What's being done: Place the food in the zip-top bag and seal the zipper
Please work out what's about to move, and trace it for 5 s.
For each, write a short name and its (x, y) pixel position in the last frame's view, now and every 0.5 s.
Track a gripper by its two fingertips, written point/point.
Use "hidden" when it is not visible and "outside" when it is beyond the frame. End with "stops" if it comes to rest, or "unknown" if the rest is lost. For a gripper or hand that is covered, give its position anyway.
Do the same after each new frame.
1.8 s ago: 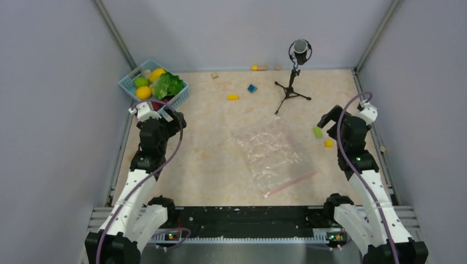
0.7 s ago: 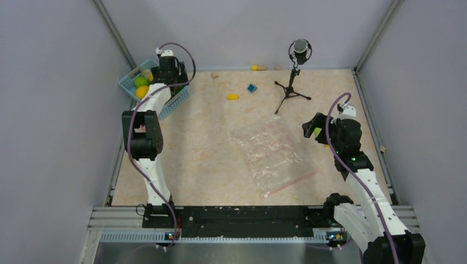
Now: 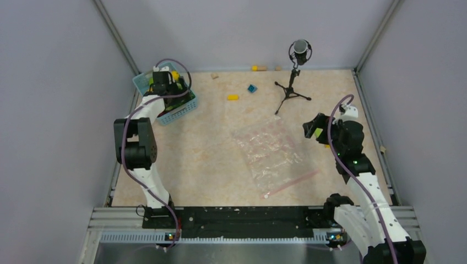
light blue basket: (165, 93) (187, 117) (199, 128) stops
clear zip-top bag: (274, 155) (274, 155) (274, 155) (273, 155) (272, 155) (270, 148) (268, 140) (265, 134) (264, 133) (263, 126) (267, 117)
green lettuce: (176, 93) (196, 120) (205, 133) stops
yellow mango: (173, 77) (196, 102) (209, 116) stops
green lime: (153, 82) hidden (194, 113) stops
purple onion: (167, 110) hidden hidden hidden (197, 148) hidden hidden hidden hidden hidden hidden
robot's left gripper: (175, 103)/(191, 97) (201, 130)/(218, 125) (190, 151)/(209, 146) (211, 135)/(226, 135) (221, 137)/(235, 137) (239, 144)/(253, 151) (264, 149)/(277, 159) (262, 145)/(273, 153) (262, 142)/(269, 146) (268, 142)/(268, 142) (269, 124)/(269, 124)
robot's right gripper: (305, 124)/(324, 128) (300, 126)/(319, 131) (303, 128)/(321, 135) (291, 165)/(306, 173) (288, 168)/(301, 177) (292, 156)/(293, 156) (282, 136)/(283, 136) (279, 137)/(279, 138) (277, 136)/(277, 136) (274, 132)/(278, 133) (284, 119)/(302, 120)

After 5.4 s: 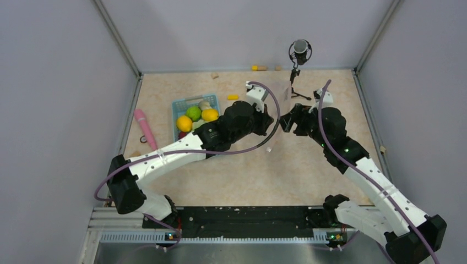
clear zip-top bag: (270, 111) (292, 112) (300, 115) (284, 134) stops
green lettuce: (204, 133) (204, 133) (204, 133) (204, 133) (204, 133) hidden (204, 133) (208, 136) (207, 134) (228, 133) (252, 141)
robot's left gripper: (272, 119)/(272, 119) (272, 119)/(272, 119) (279, 115)/(279, 115) (241, 138)/(244, 138) (223, 133)/(243, 134) (193, 138)/(215, 141) (192, 135)/(212, 138) (202, 136)/(209, 137) (199, 132)/(200, 132) (221, 132)/(222, 132) (247, 143)/(248, 143)
robot's right gripper: (279, 118)/(294, 119) (318, 111)/(318, 111) (323, 103)/(323, 103) (278, 127)/(279, 127) (270, 124)/(270, 124) (270, 126)/(270, 125) (269, 127)/(270, 127) stops

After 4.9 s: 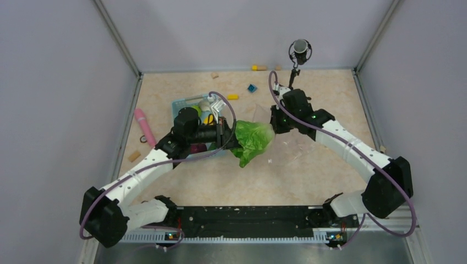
clear zip-top bag: (281, 136) (281, 135) (279, 134) (277, 133) (281, 128) (286, 122) (292, 115) (289, 114) (279, 122) (271, 142) (266, 143)
green lettuce: (252, 141) (251, 140) (247, 141) (246, 141) (250, 143) (256, 144) (260, 142) (260, 136) (261, 138) (265, 150) (262, 149)
robot's left gripper: (247, 143)/(247, 143) (245, 141)/(245, 141) (240, 140)/(241, 140) (236, 145)/(237, 145) (247, 140)/(248, 140) (254, 145)/(254, 145) (259, 137)/(259, 137) (259, 131)/(260, 131) (260, 136)/(261, 136) (260, 146)/(261, 148) (241, 133)/(255, 147)
robot's right gripper: (267, 129)/(268, 129) (269, 128)/(269, 128) (267, 128)/(267, 127) (264, 127)/(264, 127) (260, 127)/(260, 126) (257, 133)/(258, 133) (257, 135)/(258, 135) (259, 134)/(259, 134) (256, 134)/(257, 134) (254, 138)/(254, 138) (262, 130)/(262, 130)

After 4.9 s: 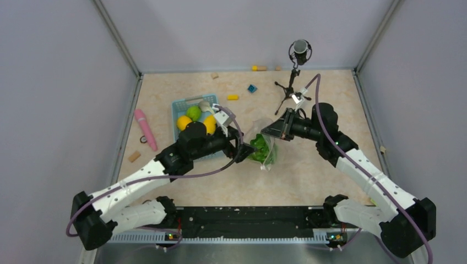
clear zip-top bag: (266, 143) (266, 142) (263, 142) (263, 136) (271, 132) (285, 122) (269, 123) (265, 121) stops
green lettuce: (262, 149) (260, 149) (261, 148) (262, 141) (262, 143) (282, 134) (276, 135) (274, 134) stops
robot's left gripper: (244, 135)/(257, 148) (229, 136)/(246, 141) (237, 139)/(241, 140) (245, 135)/(245, 135) (258, 116)/(258, 116) (254, 108)/(270, 118) (217, 118)/(237, 122) (187, 123)/(207, 117) (196, 131)/(214, 127) (203, 129)/(216, 127) (204, 130)/(215, 128)
robot's right gripper: (261, 130)/(262, 130) (261, 131)/(262, 131) (261, 130)/(261, 130) (269, 125)/(269, 125) (293, 120)/(293, 120) (300, 115)/(301, 115) (273, 115)/(274, 115) (267, 110)/(267, 110) (268, 115)/(268, 115) stops

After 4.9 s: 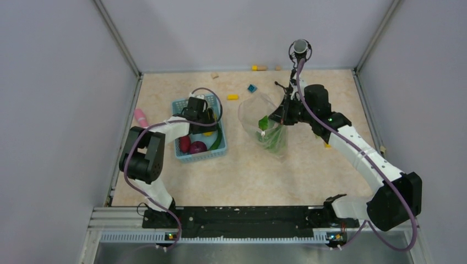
clear zip-top bag: (265, 123) (265, 123) (266, 124) (268, 126) (268, 127) (268, 127) (272, 118) (299, 118) (302, 131) (296, 133) (293, 133)
green lettuce: (272, 133) (271, 133) (271, 133) (271, 136) (272, 136) (273, 136) (272, 123) (300, 125) (309, 139) (304, 142) (301, 141)
yellow mango: (209, 124) (207, 107) (247, 118) (266, 110) (263, 126) (263, 138) (271, 132) (297, 135) (292, 142) (283, 143) (280, 143)
robot's left gripper: (203, 131)/(216, 129) (200, 118)/(212, 115) (242, 120)/(249, 130) (259, 113)/(266, 123) (252, 110)/(264, 126) (220, 104)/(240, 110) (187, 117)/(208, 111) (179, 121)/(199, 113) (177, 127)/(195, 118) (179, 128)/(195, 119) (181, 126)/(196, 118)
robot's right gripper: (269, 117)/(269, 117) (270, 118)/(270, 118) (270, 119)/(271, 119) (268, 121)/(268, 121) (270, 120)/(270, 120) (272, 120)/(272, 120) (278, 97)/(278, 97) (313, 95)/(314, 95) (295, 114)/(295, 114) (280, 117)/(281, 117) (281, 115)/(281, 115)

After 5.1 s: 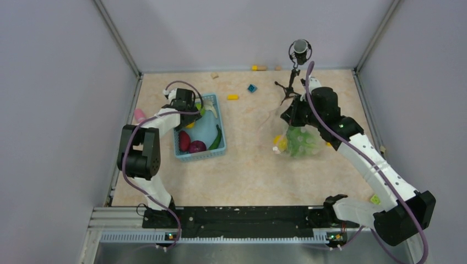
clear zip-top bag: (293, 133) (293, 133) (293, 133) (293, 133) (290, 133) (287, 134) (284, 135) (282, 135) (281, 134) (280, 134) (271, 102)
green lettuce: (301, 141) (301, 141) (301, 141) (301, 141) (297, 142) (294, 143) (290, 143) (290, 142) (289, 141) (289, 139) (263, 104)
yellow mango: (280, 143) (280, 143) (280, 143) (280, 143) (278, 144) (277, 147) (276, 151) (276, 149) (276, 147) (276, 145) (268, 112)
yellow lemon: (188, 121) (188, 121) hidden (255, 131) (271, 121) (271, 126) (271, 134) (270, 134) (269, 132) (268, 130) (264, 100)
robot's left gripper: (181, 126)/(195, 118) (183, 126)/(195, 120) (183, 120)/(195, 113) (245, 129)/(254, 138) (265, 123)/(273, 133) (267, 132)/(275, 142) (264, 129)/(277, 144) (247, 121)/(263, 135) (243, 129)/(254, 134) (256, 130)/(256, 130) (255, 85)/(255, 85)
robot's right gripper: (281, 115)/(281, 115) (281, 115)/(282, 115) (281, 115)/(282, 115) (280, 116)/(281, 116) (278, 118)/(278, 118) (276, 118)/(277, 118) (276, 118)/(277, 118) (276, 118)/(277, 118) (276, 118)/(277, 118) (282, 115)/(283, 115) (301, 92)/(303, 92)

